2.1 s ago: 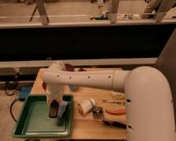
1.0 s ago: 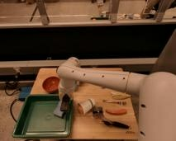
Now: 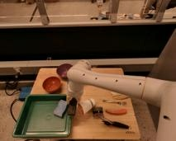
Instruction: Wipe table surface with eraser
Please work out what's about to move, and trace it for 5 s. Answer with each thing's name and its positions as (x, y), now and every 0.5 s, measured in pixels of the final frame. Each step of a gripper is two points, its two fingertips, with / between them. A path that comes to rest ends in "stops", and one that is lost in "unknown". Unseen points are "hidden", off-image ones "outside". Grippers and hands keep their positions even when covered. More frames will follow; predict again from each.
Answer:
black eraser: (72, 107) (78, 114) (83, 121) (84, 128) (87, 129) (90, 127) (88, 124) (80, 122) (80, 130) (85, 130) (91, 130)
white paper cup: (86, 106) (86, 106) (86, 106) (86, 106) (86, 106) (85, 106) (84, 103) (82, 98) (81, 93) (81, 95) (82, 98)
robot's right gripper: (72, 102)/(70, 102) (79, 108)/(77, 108) (82, 116)/(81, 116) (83, 124)/(82, 124) (87, 127)/(86, 127) (93, 127)/(92, 127) (88, 118)/(86, 118) (79, 117)/(78, 117) (79, 125)/(77, 125) (85, 129)/(84, 129) (93, 129)/(92, 129)

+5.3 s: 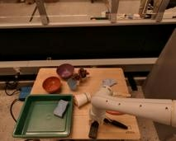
black eraser: (94, 130) (88, 123) (82, 124) (83, 130) (88, 132) (92, 130) (87, 124) (82, 127) (85, 133) (88, 131) (90, 127)
white paper cup: (82, 99) (82, 99) (82, 97) (81, 96) (82, 97) (82, 98) (82, 97) stops
robot's right gripper: (93, 125)/(92, 125) (88, 118)/(87, 117) (80, 119)/(79, 119) (81, 127)/(79, 127) (88, 131)/(87, 131) (92, 126)/(90, 125) (86, 119)/(85, 119) (80, 121)/(79, 121) (83, 130)/(82, 130) (91, 130)/(90, 130) (94, 124)/(93, 124)

